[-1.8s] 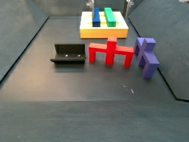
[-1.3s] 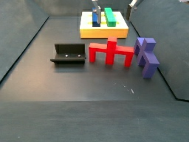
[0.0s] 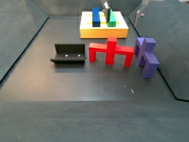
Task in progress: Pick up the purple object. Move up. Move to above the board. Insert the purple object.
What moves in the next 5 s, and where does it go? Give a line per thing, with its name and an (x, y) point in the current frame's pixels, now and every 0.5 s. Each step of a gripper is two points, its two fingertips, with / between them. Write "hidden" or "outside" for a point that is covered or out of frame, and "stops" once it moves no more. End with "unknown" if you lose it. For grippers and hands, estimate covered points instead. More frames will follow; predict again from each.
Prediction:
purple three-legged block: (146, 56) (146, 56) (146, 56) (146, 56) (146, 56) (146, 56) (146, 56) (147, 56) (147, 56) (148, 53) (150, 48)
gripper: (108, 21)/(134, 25) (119, 25)/(142, 32) (130, 29)/(148, 38) (140, 33)/(153, 44) (149, 36)/(156, 48) (146, 38)/(154, 50) (145, 40)/(153, 52) (147, 42)/(150, 48) stops

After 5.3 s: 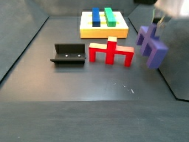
purple three-legged block: (152, 45) (163, 18) (155, 2) hidden hidden hidden hidden hidden hidden (100, 1) (101, 2)
gripper: (153, 30)/(157, 35) outside outside outside outside outside outside outside outside outside outside

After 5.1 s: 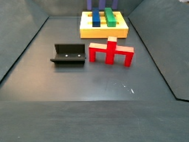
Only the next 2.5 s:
purple three-legged block: (102, 2) (102, 4) (102, 5) (103, 7) (102, 8) (102, 10)
gripper: outside outside outside outside (98, 2)/(105, 1) (98, 4)/(104, 4)

